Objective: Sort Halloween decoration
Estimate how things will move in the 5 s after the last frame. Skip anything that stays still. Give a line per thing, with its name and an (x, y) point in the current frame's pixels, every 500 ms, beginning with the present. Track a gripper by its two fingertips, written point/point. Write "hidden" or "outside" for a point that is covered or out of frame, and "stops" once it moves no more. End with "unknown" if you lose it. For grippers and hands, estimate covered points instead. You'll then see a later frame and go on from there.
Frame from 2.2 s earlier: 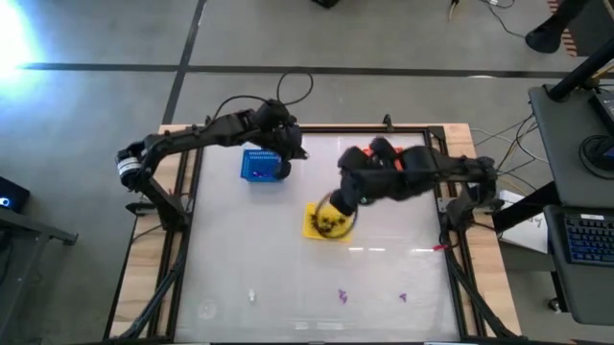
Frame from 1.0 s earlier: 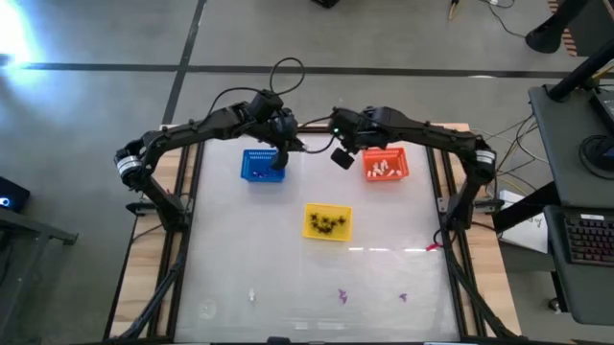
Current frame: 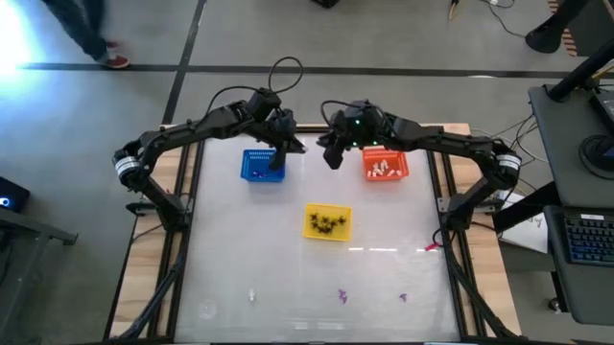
robot's left gripper: (304, 150)/(304, 150) (304, 152)/(304, 152) (305, 154)/(305, 154) (305, 154)/(305, 154) (304, 153)/(304, 153) (304, 150)/(304, 152) (302, 146)/(302, 152) (294, 145)/(293, 151) (276, 150)/(276, 156) (261, 172)/(260, 178) (255, 195)/(254, 201)
robot's right gripper: (318, 142)/(319, 139) (312, 156)/(313, 150) (308, 156)/(309, 151) (304, 152)/(306, 148) (305, 151)/(306, 150) (306, 150)/(306, 149) (321, 150)/(321, 150) (370, 155)/(370, 155) (384, 164)/(385, 162) (387, 164)/(391, 159) (387, 175)/(394, 170)

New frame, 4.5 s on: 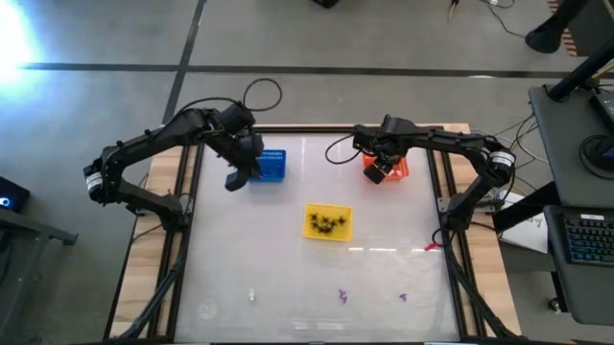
robot's left gripper: (261, 172)/(260, 178) (255, 195)/(254, 201) (242, 206)/(240, 212) (241, 211)/(238, 218) (240, 216)/(237, 222) (237, 221)/(234, 228) (233, 227)/(230, 233) (233, 227)/(230, 233) (233, 226)/(230, 233) (233, 226)/(230, 233) (236, 217)/(233, 224)
robot's right gripper: (387, 164)/(391, 159) (387, 175)/(394, 170) (385, 218)/(391, 213) (398, 258)/(405, 254) (399, 295)/(406, 290) (400, 297)/(408, 294) (402, 297)/(410, 295) (404, 298)/(408, 297) (406, 300)/(406, 300) (404, 303)/(404, 303) (379, 290)/(379, 290)

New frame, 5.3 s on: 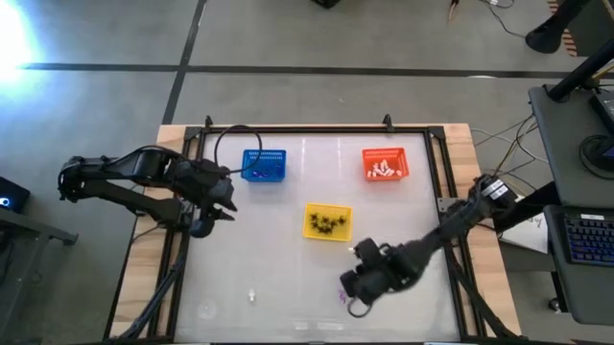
robot's left gripper: (236, 212)/(234, 219) (230, 200)/(229, 208) (230, 185)/(230, 193) (229, 179)/(231, 186) (229, 175)/(231, 182) (230, 175)/(233, 181) (233, 176)/(235, 182) (231, 179)/(233, 185) (227, 181)/(229, 187) (217, 183)/(218, 190) (214, 183)/(214, 190)
robot's right gripper: (360, 273)/(360, 273) (332, 237)/(332, 237) (312, 198)/(312, 198) (297, 170)/(297, 170) (283, 163)/(283, 163) (274, 163)/(274, 163) (264, 164)/(265, 163) (274, 164)/(277, 159) (304, 194)/(307, 186) (311, 233)/(315, 225) (319, 269)/(326, 261)

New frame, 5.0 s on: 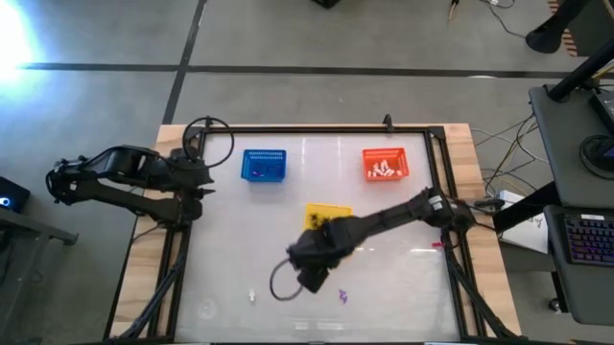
small purple bat: (343, 299) (343, 299) hidden hidden hidden (351, 319) stops
robot's right gripper: (319, 269)/(326, 261) (333, 286)/(340, 279) (336, 293)/(343, 286) (343, 297)/(350, 291) (347, 295)/(347, 294) (342, 292)/(342, 292) (313, 274)/(313, 273) (292, 228)/(292, 227) (280, 183)/(280, 183) (274, 164)/(274, 163) (274, 163)/(274, 163)

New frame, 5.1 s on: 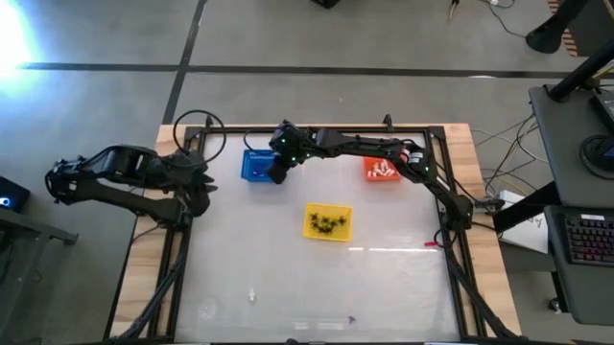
robot's left gripper: (213, 181)/(216, 187) (220, 186)/(222, 192) (223, 186)/(225, 193) (231, 200)/(231, 207) (237, 220)/(234, 228) (237, 234)/(234, 241) stops
robot's right gripper: (273, 164)/(273, 163) (276, 164)/(279, 159) (304, 164)/(307, 157) (327, 159)/(331, 153) (341, 156)/(347, 151) (339, 203)/(344, 198) (352, 260)/(358, 254) (358, 301)/(362, 292) (358, 319)/(361, 310) (355, 323)/(358, 314) (355, 320)/(358, 314)

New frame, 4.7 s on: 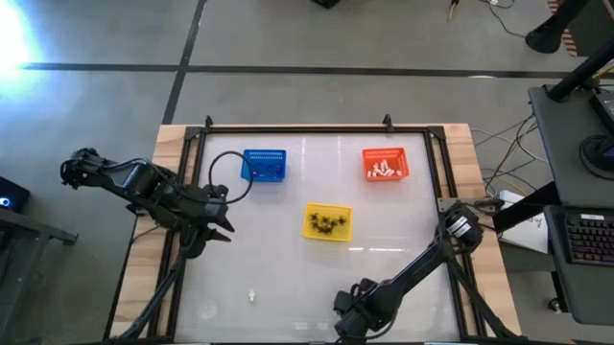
small purple bat: hidden hidden hidden hidden hidden hidden hidden (281, 159) (274, 138) (270, 130) (270, 128)
robot's left gripper: (233, 232)/(231, 240) (233, 232)/(231, 240) (233, 232)/(231, 240) (233, 232)/(230, 240) (236, 231)/(234, 239) (247, 219)/(244, 229) (249, 184)/(248, 194) (255, 151)/(255, 160) (267, 143)/(267, 151) (268, 129)/(269, 136) (268, 127)/(269, 134)
robot's right gripper: (354, 323)/(357, 314) (356, 319)/(357, 316) (356, 317)/(356, 317) (348, 310)/(348, 310) (333, 296)/(333, 296) (303, 261)/(303, 261) (289, 204)/(289, 204) (285, 156)/(285, 156) (280, 138)/(280, 138) (274, 132)/(274, 131) (275, 129)/(275, 129)

